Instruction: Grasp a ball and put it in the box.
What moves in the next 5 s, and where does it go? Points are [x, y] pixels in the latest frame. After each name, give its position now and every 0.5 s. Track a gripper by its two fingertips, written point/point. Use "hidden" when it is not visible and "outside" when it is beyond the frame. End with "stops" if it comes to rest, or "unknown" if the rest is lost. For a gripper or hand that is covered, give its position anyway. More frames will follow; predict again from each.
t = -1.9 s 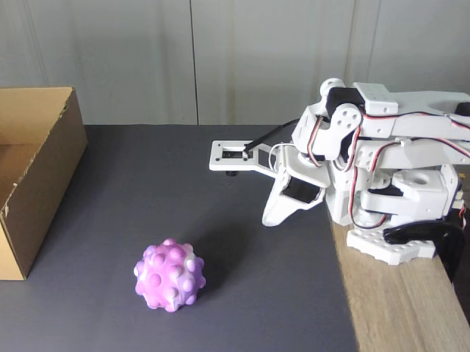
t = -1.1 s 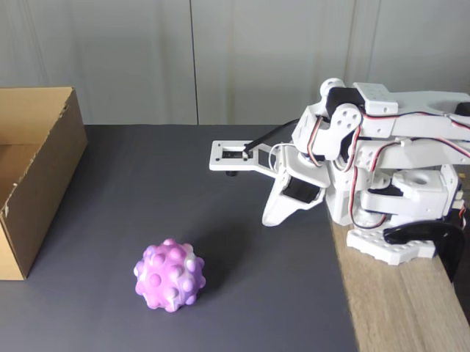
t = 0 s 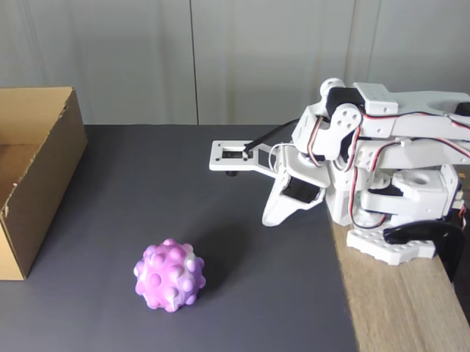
gripper: [177, 129]/[177, 130] [177, 129]/[177, 130] [177, 129]/[177, 130] [180, 120]/[180, 120] [182, 115]/[181, 117] [173, 80]/[172, 89] [121, 37]/[121, 40] [70, 63]/[72, 80] [64, 88]/[72, 144] [50, 138]/[58, 199] [43, 161]/[49, 207]

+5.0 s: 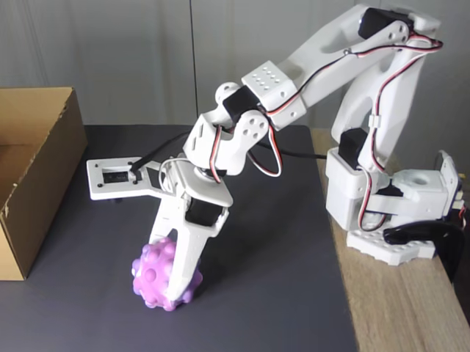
pink and purple bumpy ball: [167, 274] [172, 271] [168, 234] [128, 169] [48, 96] [0, 77] hidden hidden [0, 162] [1, 157] [4, 158]
gripper: [43, 161]/[49, 207] [51, 170]/[55, 193] [58, 127]/[60, 143] outside/[41, 4] outside outside outside outside outside outside outside

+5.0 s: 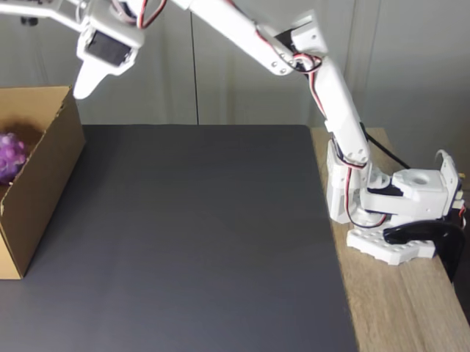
gripper: outside outside outside outside [150, 27]/[149, 30] [170, 47]/[169, 51] [171, 76]/[170, 80] [172, 95]/[172, 96] [173, 117]/[173, 117] [178, 129]/[178, 129] [178, 129]/[178, 130]

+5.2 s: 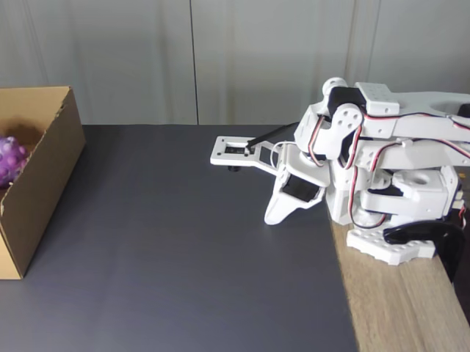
gripper: [178, 129]/[178, 130] [178, 129]/[178, 130] [178, 129]/[178, 130] [178, 129]/[178, 130] [178, 129]/[178, 130] [182, 119]/[182, 119] stops

